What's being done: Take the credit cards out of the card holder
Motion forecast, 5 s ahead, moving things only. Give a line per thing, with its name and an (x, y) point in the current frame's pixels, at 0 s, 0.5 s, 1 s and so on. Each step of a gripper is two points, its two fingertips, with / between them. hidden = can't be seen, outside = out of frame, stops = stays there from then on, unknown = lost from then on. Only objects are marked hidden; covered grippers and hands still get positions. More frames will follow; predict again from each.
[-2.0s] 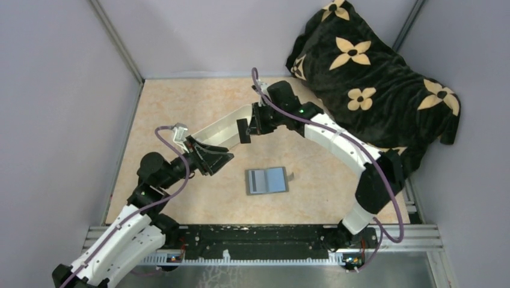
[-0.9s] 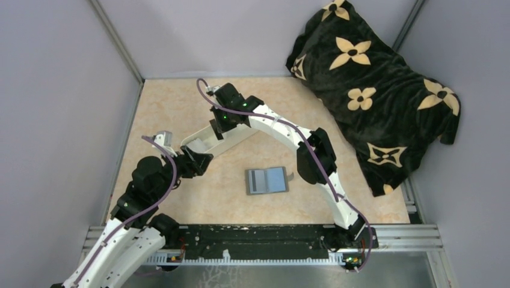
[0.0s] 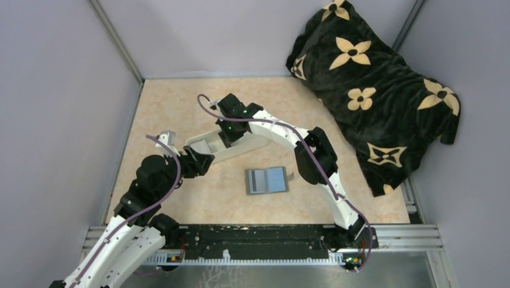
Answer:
black credit card: (225, 139) (226, 141) (225, 139) (221, 129) (232, 139) (232, 140) (234, 140) (235, 133) (238, 138) (241, 154) (240, 160)
robot's left gripper: (199, 156)/(213, 155) (200, 157)/(214, 156) (200, 156)/(214, 155) (201, 157)/(215, 156) (202, 156)/(215, 155) (203, 158)/(216, 157) (203, 158)/(217, 157) (207, 156)/(222, 156) (220, 148)/(233, 152) (230, 147)/(235, 154) (234, 150)/(237, 156)
robot's right gripper: (228, 143)/(228, 143) (230, 145)/(230, 145) (228, 143)/(229, 143) (223, 129)/(223, 129) (234, 139)/(234, 139) (236, 145)/(237, 145) (237, 145)/(237, 145) (236, 135)/(237, 135) (245, 140)/(245, 140) (248, 162)/(248, 162) (247, 167)/(247, 167)

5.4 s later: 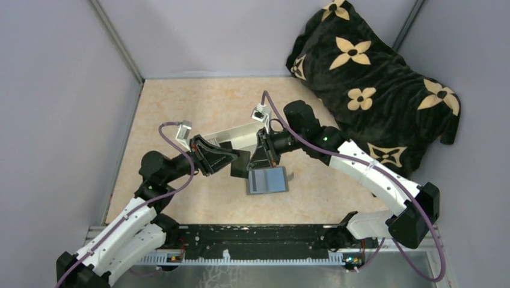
black credit card: (240, 164) (239, 162) (237, 154) (236, 153) (236, 151) (235, 148) (234, 147) (242, 133) (255, 120) (258, 125) (257, 128)
robot's left gripper: (236, 152)/(237, 154) (235, 152)/(235, 152) (232, 145)/(232, 145) (230, 143)/(230, 143) (230, 143)/(230, 143) (228, 139)/(228, 139) (228, 140)/(228, 140) (223, 129)/(230, 132) (226, 133)/(239, 128) (228, 142)/(243, 136) (223, 146)/(238, 140)
robot's right gripper: (246, 168)/(246, 168) (246, 166)/(246, 166) (246, 160)/(248, 157) (247, 150)/(249, 147) (245, 153)/(247, 149) (244, 154)/(245, 152) (243, 153)/(243, 152) (245, 139)/(245, 139) (261, 126)/(261, 126) (264, 131)/(264, 131) (263, 134)/(263, 134)

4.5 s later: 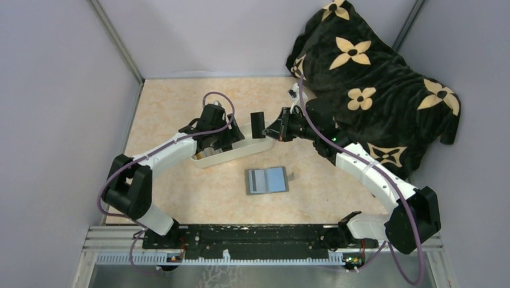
black credit card: (258, 125) (257, 128) (255, 128) (254, 132) (252, 134) (238, 135) (222, 140) (219, 145) stops
robot's left gripper: (228, 143)/(243, 137) (223, 146)/(238, 141) (215, 147)/(230, 141) (209, 153)/(224, 147) (209, 152)/(225, 145) (204, 140)/(221, 132) (187, 147)/(205, 137) (184, 152)/(202, 143) stops
robot's right gripper: (264, 131)/(264, 131) (263, 134)/(263, 134) (261, 134)/(261, 134) (260, 137)/(260, 137) (259, 139)/(259, 139) (243, 137)/(243, 137) (226, 145)/(226, 145) (222, 148)/(222, 148) (221, 145)/(221, 145) (223, 147)/(223, 147) (220, 149)/(221, 149)

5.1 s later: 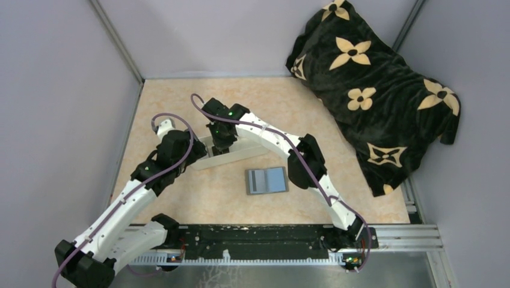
robot's left gripper: (185, 154)/(202, 145) (185, 156)/(202, 147) (184, 157)/(202, 148) (185, 158)/(202, 149) (184, 160)/(202, 151) (190, 156)/(207, 148) (201, 152)/(217, 147) (227, 152)/(241, 150) (226, 171)/(240, 169) (218, 175)/(233, 172) (218, 176)/(233, 173)
robot's right gripper: (220, 150)/(220, 150) (217, 153)/(217, 153) (216, 156)/(216, 155) (210, 158)/(214, 157) (206, 159)/(209, 158) (213, 152)/(216, 151) (245, 128)/(247, 127) (256, 162)/(264, 161) (250, 180)/(262, 177) (252, 186)/(264, 182) (247, 187)/(263, 182)

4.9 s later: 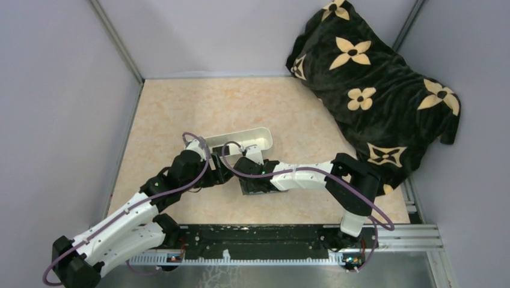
robot's left gripper: (218, 176)/(233, 173) (218, 176)/(233, 173) (220, 176)/(235, 174) (227, 177)/(241, 175) (222, 173)/(236, 171) (221, 175)/(235, 172) (221, 175)/(235, 173) (221, 175)/(235, 173) (223, 175)/(236, 172) (232, 171)/(244, 170) (236, 184)/(246, 181)
robot's right gripper: (248, 187)/(264, 182) (251, 186)/(258, 183) (253, 185)/(254, 184) (248, 185)/(263, 181) (236, 180)/(253, 176) (239, 180)/(257, 176) (242, 183)/(259, 179) (244, 183)/(256, 181) (249, 183)/(250, 182) (251, 183)/(251, 183) (254, 184)/(254, 184)

